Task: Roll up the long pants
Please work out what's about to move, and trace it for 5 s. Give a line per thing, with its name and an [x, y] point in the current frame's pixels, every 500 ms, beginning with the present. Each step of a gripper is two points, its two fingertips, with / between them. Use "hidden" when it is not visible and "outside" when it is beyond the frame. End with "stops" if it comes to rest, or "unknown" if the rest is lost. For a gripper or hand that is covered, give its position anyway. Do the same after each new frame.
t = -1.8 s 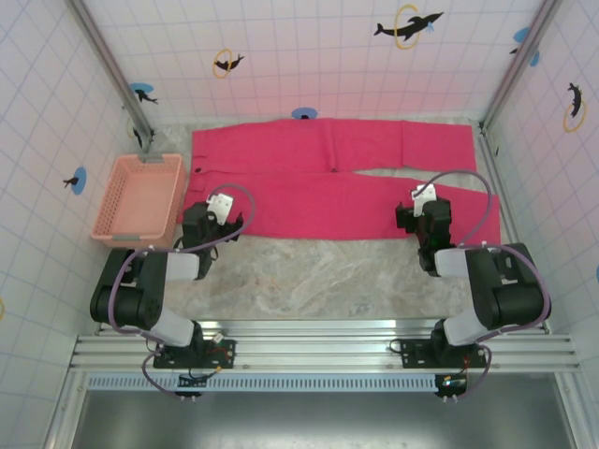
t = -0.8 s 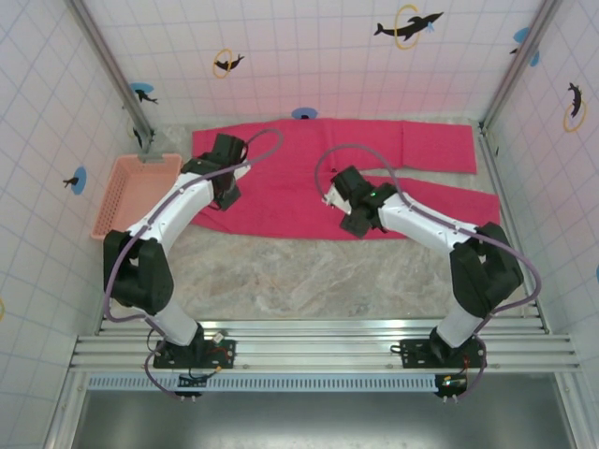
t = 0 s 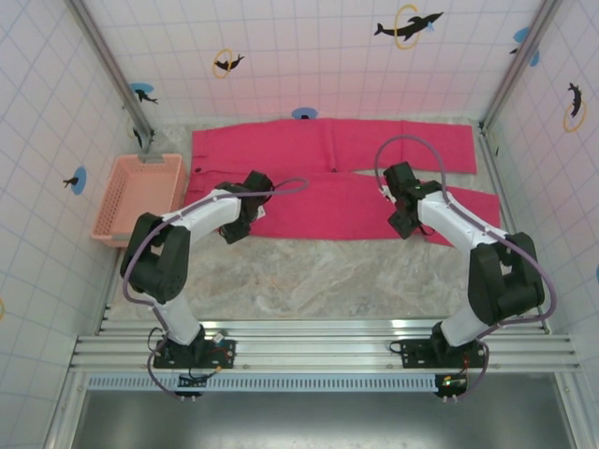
robot's left gripper: [216, 209]/[227, 234] [221, 225]/[229, 242] [220, 220]/[230, 236] [224, 230]/[226, 233] [225, 233]/[225, 233] [223, 224]/[223, 224] [217, 217]/[217, 217] [209, 212]/[209, 212] [216, 213]/[230, 227] [225, 225]/[237, 239] [228, 228]/[238, 240]
robot's right gripper: [406, 226]/[430, 206] [420, 222]/[448, 205] [425, 222]/[454, 206] [430, 221]/[460, 205] [430, 236]/[460, 220] [415, 252]/[438, 232] [423, 242]/[442, 227] [434, 232]/[435, 231] [437, 217]/[437, 217] [441, 192]/[442, 192] [443, 187]/[443, 187]

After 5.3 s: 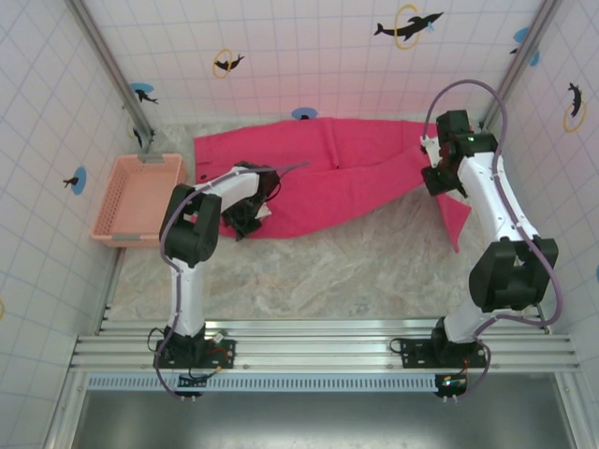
pink long pants: [328, 175] [325, 173] [327, 173] [329, 172] [334, 175] [341, 187] [327, 188] [326, 179] stops
robot's left gripper: [227, 228]/[237, 240] [227, 227]/[237, 240] [228, 232]/[235, 241] [232, 235]/[233, 235] [206, 208]/[206, 208] [198, 217]/[198, 218] [199, 184]/[200, 184] [206, 169]/[206, 169] [197, 159]/[208, 167] [200, 145]/[224, 163] [249, 170]/[274, 183]
robot's right gripper: [440, 185]/[440, 185] [440, 178]/[440, 178] [446, 157]/[447, 157] [445, 159]/[446, 159] [472, 203]/[472, 203] [496, 224]/[496, 224] [472, 158]/[472, 158] [447, 143]/[447, 143] [430, 138]/[433, 135] [433, 129]/[460, 115] [487, 167]/[515, 165]

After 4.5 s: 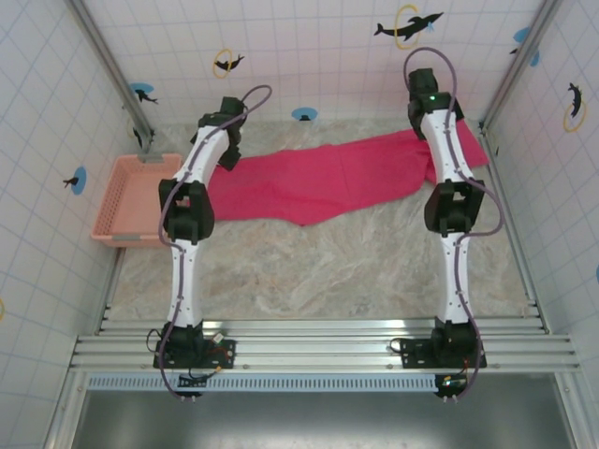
pink long pants: [328, 177] [328, 177] [328, 177] [328, 177] [328, 177] [327, 177] [326, 178] [327, 182] [332, 192] stops
robot's left gripper: [199, 145]/[223, 163] [249, 169]/[274, 182] [249, 175]/[275, 185] [250, 177]/[277, 187] [252, 178]/[279, 187] [253, 179]/[280, 187] [253, 179]/[280, 188] [230, 193]/[258, 201] [208, 199]/[233, 215] [213, 196]/[238, 211] [213, 197]/[240, 209]
robot's right gripper: [432, 128]/[459, 114] [487, 166]/[516, 164] [454, 182]/[474, 183] [464, 173]/[483, 177] [457, 159]/[473, 164] [446, 155]/[459, 159] [442, 170]/[443, 170] [458, 170]/[458, 170] [454, 188]/[454, 188] [474, 167]/[474, 167] [459, 156]/[459, 156]

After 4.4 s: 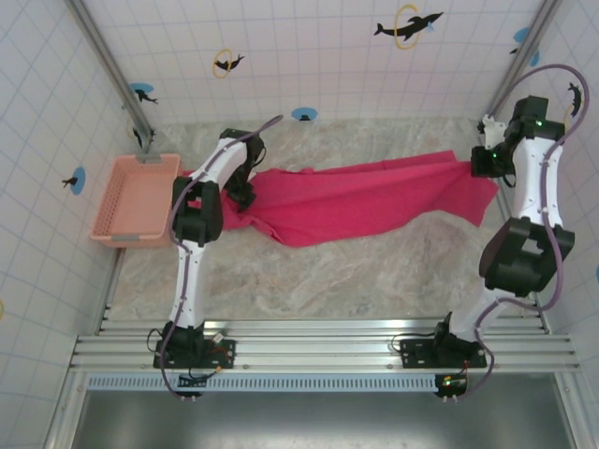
pink long pants: [333, 195] [331, 195] [329, 194] [328, 194] [328, 194] [328, 194] [328, 193] [334, 184] [336, 182] [336, 181] [357, 175]
robot's left gripper: [212, 196]/[237, 212] [213, 197]/[240, 209] [212, 198]/[239, 210] [214, 196]/[241, 210] [215, 195]/[241, 210] [216, 195]/[242, 209] [221, 189]/[248, 203] [245, 182]/[274, 190] [289, 188]/[318, 187] [306, 187]/[332, 178] [353, 186]/[376, 172]
robot's right gripper: [474, 171]/[474, 171] [460, 158]/[461, 158] [450, 137]/[470, 139] [495, 181]/[514, 193] [466, 186]/[479, 199] [468, 191]/[481, 203] [472, 185]/[474, 188] [485, 123]/[487, 126] [500, 118]/[502, 120] [456, 83]/[459, 84] [457, 72]/[459, 73]

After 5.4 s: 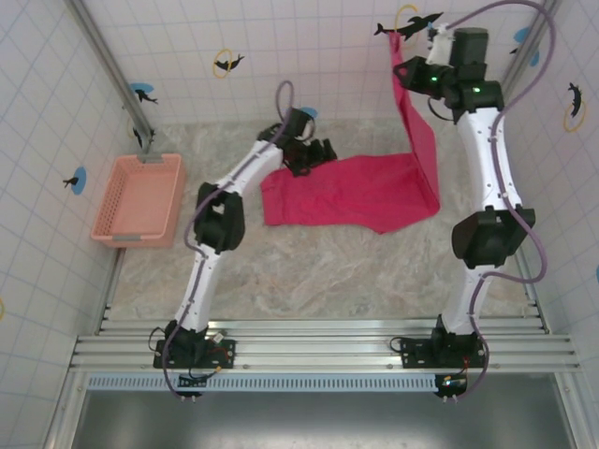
pink long pants: [363, 177] [342, 185] [337, 191] [350, 187] [357, 189] [358, 188] [353, 188] [334, 192] [314, 186] [306, 192] [305, 194]
robot's left gripper: [313, 171]/[337, 159] [211, 177]/[237, 163] [220, 186]/[245, 173] [224, 181]/[248, 167] [231, 185]/[254, 170] [307, 201]/[331, 188] [266, 205]/[287, 187] [250, 195]/[272, 178] [193, 198]/[215, 178] [209, 203]/[228, 183] [212, 204]/[231, 183]
robot's right gripper: [397, 69]/[399, 70] [306, 142]/[309, 141] [283, 181]/[286, 181] [444, 109]/[448, 110] [492, 103]/[497, 104] [494, 83]/[498, 84] [509, 81]/[513, 82] [466, 83]/[469, 84] [329, 107]/[332, 106] [276, 147]/[278, 147] [238, 171]/[242, 172]

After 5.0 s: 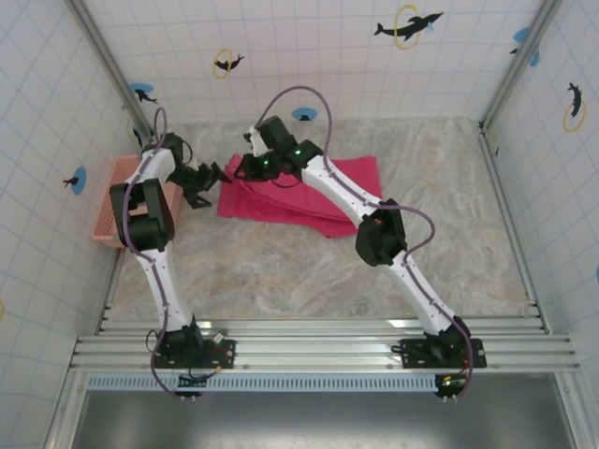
pink long pants: [305, 195] [305, 195] [305, 195] [305, 195] [313, 195] [310, 204] [309, 209] [309, 209] [309, 209] [307, 211] [306, 215]
robot's left gripper: [213, 204]/[231, 183] [206, 208]/[227, 189] [224, 193]/[248, 179] [239, 201]/[265, 189] [254, 194]/[279, 182] [280, 162]/[297, 143] [283, 143]/[293, 120] [252, 121]/[268, 101] [259, 186]/[285, 176] [261, 184]/[286, 174] [282, 177]/[306, 166]
robot's right gripper: [236, 174]/[241, 174] [259, 166]/[271, 167] [370, 174]/[385, 176] [367, 199]/[379, 200] [372, 211]/[375, 212] [329, 266]/[333, 266] [291, 275]/[301, 270] [338, 254]/[344, 238] [346, 253]/[349, 234] [340, 270]/[343, 255] [315, 289]/[318, 273]

